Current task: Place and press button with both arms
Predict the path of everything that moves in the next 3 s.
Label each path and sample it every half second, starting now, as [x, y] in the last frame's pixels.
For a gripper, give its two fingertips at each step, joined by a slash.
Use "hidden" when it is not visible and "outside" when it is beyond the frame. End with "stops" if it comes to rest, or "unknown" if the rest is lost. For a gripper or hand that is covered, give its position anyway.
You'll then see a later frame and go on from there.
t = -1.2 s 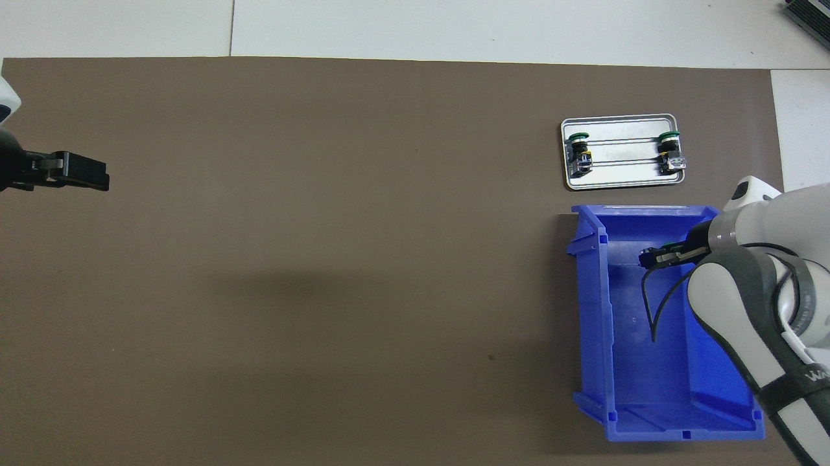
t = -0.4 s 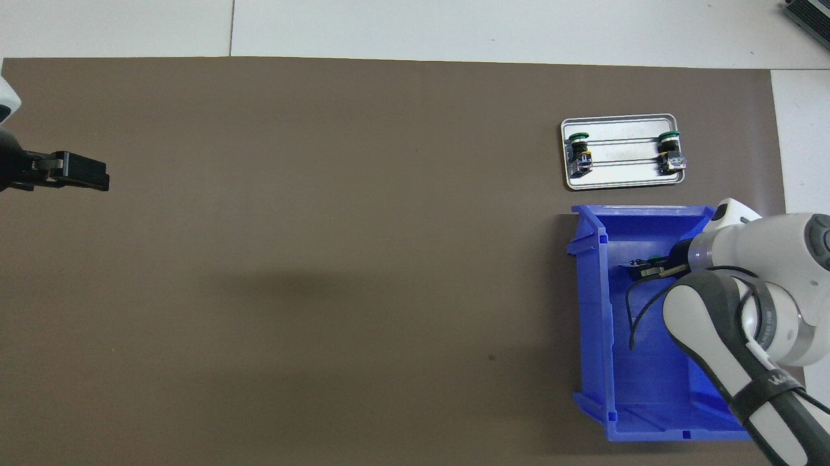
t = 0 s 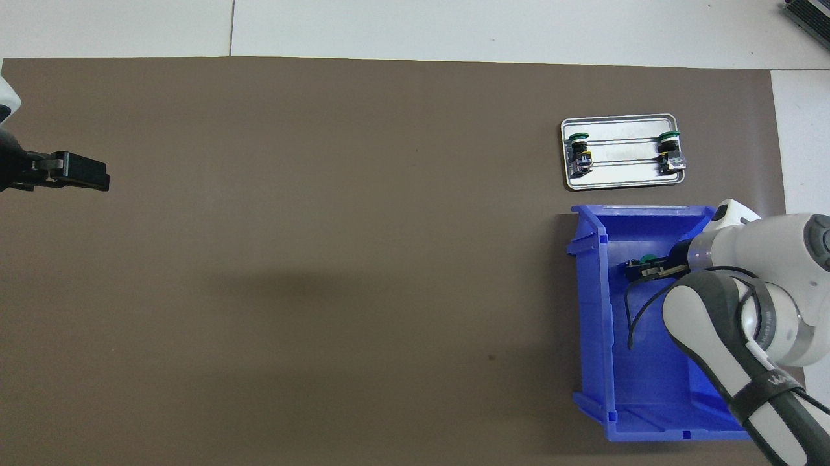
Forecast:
robot's right gripper: [660, 265]/[627, 273] [688, 228]/[640, 231] [760, 206]/[698, 200] [821, 218]/[750, 209] [814, 230]/[744, 222] [810, 236]/[741, 228] [815, 237]/[742, 232]

